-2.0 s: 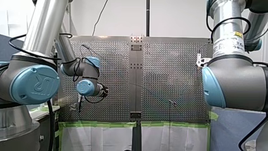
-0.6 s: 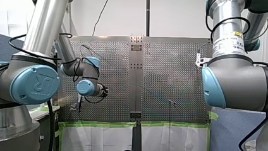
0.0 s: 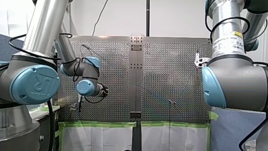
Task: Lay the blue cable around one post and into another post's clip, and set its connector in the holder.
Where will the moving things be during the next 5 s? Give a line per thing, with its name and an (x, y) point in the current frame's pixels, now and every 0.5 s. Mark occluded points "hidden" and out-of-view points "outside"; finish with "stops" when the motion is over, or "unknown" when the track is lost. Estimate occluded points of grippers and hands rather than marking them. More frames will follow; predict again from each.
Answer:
robot's right gripper: (199, 64) (199, 64) (199, 64) (197, 64) (196, 64) (195, 64) (194, 65) (192, 67) (193, 68) stops

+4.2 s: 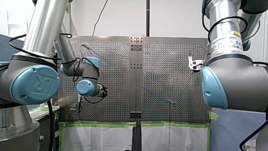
robot's right gripper: (193, 68) (193, 68) (194, 69) (197, 69) (195, 69) (195, 70) (194, 71) (189, 71) (180, 75) (171, 73) (161, 67)

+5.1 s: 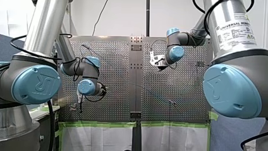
robot's left gripper: (104, 91) (100, 89) (100, 89) (100, 88) (99, 89) stops
robot's right gripper: (160, 66) (157, 72) (157, 84) (153, 84) (146, 82) stops

